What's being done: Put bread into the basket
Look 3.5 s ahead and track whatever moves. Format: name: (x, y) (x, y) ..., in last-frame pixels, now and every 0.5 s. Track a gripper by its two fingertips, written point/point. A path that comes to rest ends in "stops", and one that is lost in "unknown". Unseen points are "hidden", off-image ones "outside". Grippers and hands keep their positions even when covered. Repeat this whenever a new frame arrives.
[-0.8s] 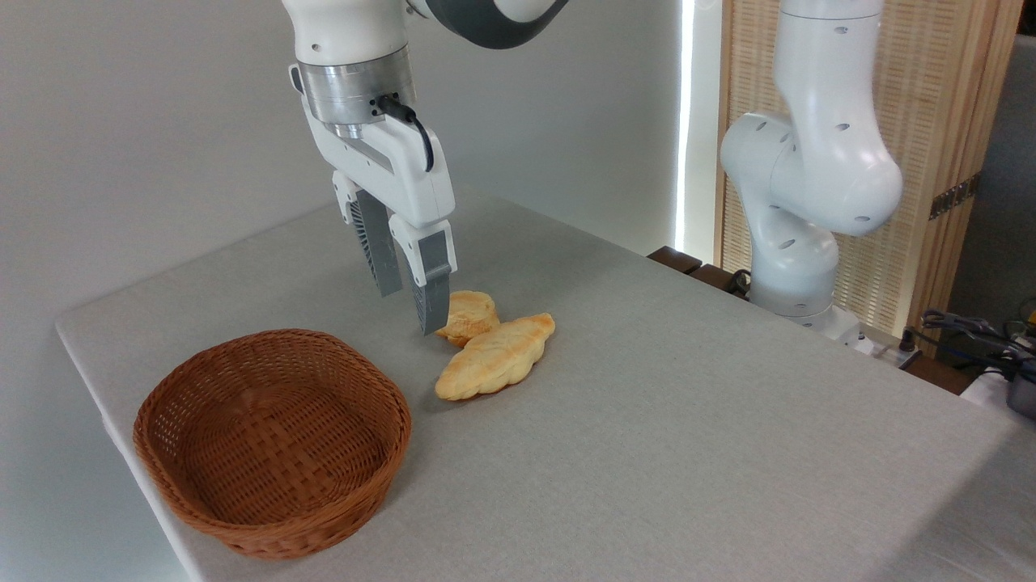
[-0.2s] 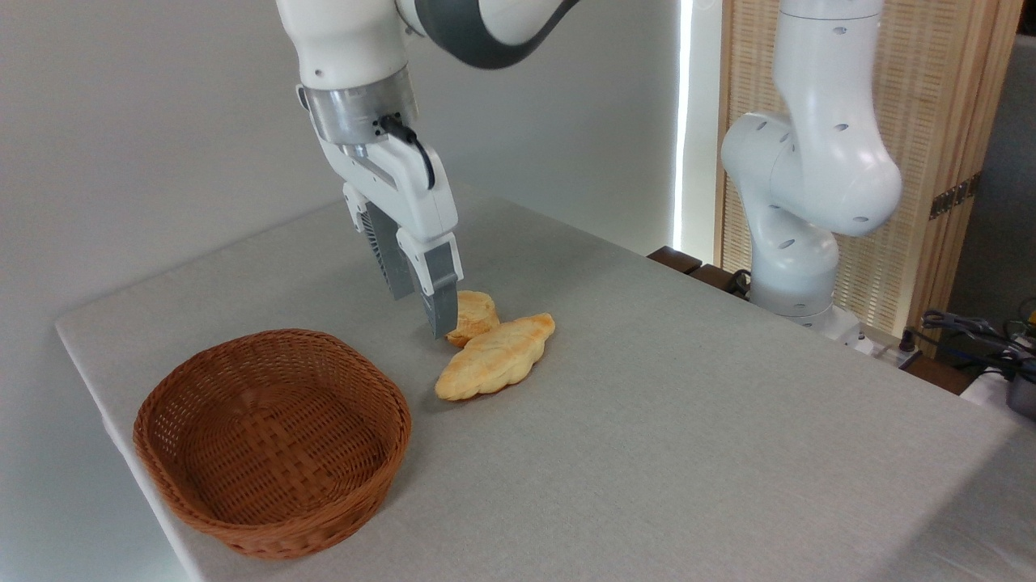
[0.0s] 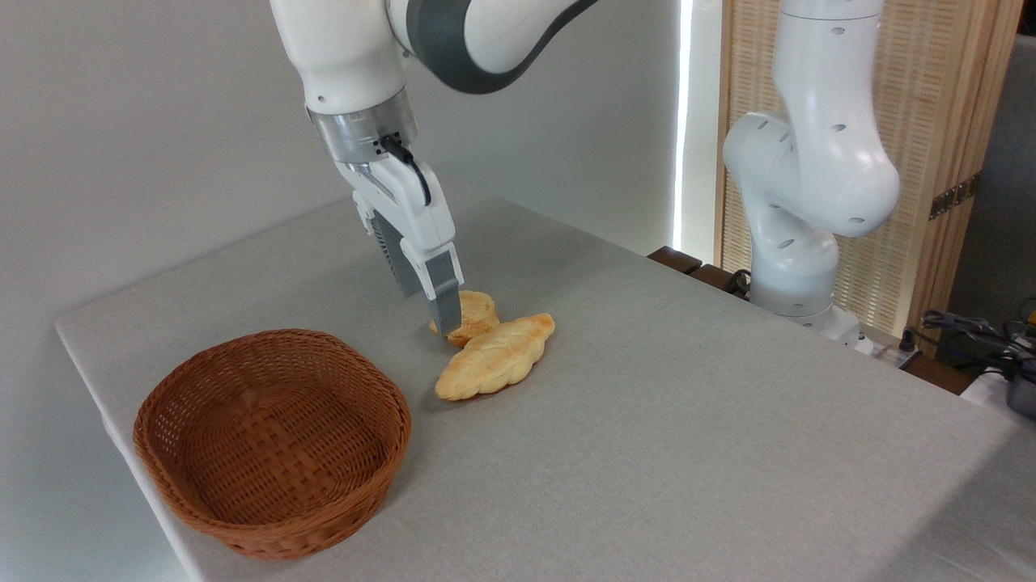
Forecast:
round golden bread roll: (465, 317) (465, 317) (461, 312) (461, 313) (452, 314) (356, 307) (328, 393) (306, 461)
robot gripper with gray fingers: (452, 330)/(413, 294) (468, 318)/(445, 291) (474, 335)/(453, 304) (470, 330)/(455, 307) (456, 323)/(444, 306) (366, 318)/(348, 299) (357, 353)/(331, 321) (350, 380)/(317, 338)

